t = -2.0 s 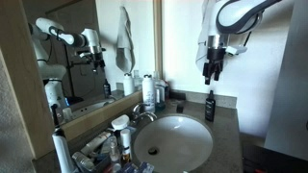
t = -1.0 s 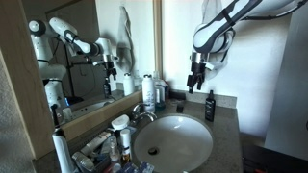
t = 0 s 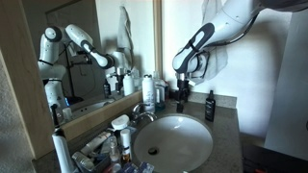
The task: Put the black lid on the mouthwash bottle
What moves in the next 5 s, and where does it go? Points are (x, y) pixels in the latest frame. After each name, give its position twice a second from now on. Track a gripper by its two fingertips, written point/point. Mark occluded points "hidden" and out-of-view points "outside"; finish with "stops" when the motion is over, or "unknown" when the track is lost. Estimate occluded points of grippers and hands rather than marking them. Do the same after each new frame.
black lid: (180, 109) (180, 109) (180, 107) (180, 90) (171, 74) (165, 69) (159, 66) (156, 67) stops
white hand towel: (214, 41) (214, 41) (214, 41) (212, 41) (204, 41) (205, 41) (207, 41) stops
gripper: (186, 102)/(179, 106) (183, 106)/(178, 108) (181, 105)/(178, 107) (181, 90)/(178, 91) (173, 71)/(170, 73) (164, 67)/(161, 68) (160, 64)/(157, 65) (157, 66)/(154, 67) stops

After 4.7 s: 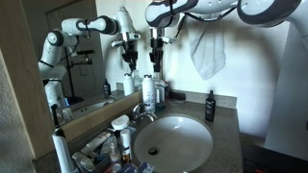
gripper: (158, 67)/(155, 68) (159, 66)/(156, 68) (159, 67)/(156, 69) (158, 67)/(155, 69) (158, 67)/(155, 69) (158, 69)/(155, 71) (159, 69)/(155, 71) (161, 67)/(155, 70) (163, 65)/(157, 67) (161, 60)/(155, 60) (159, 56)/(154, 53)

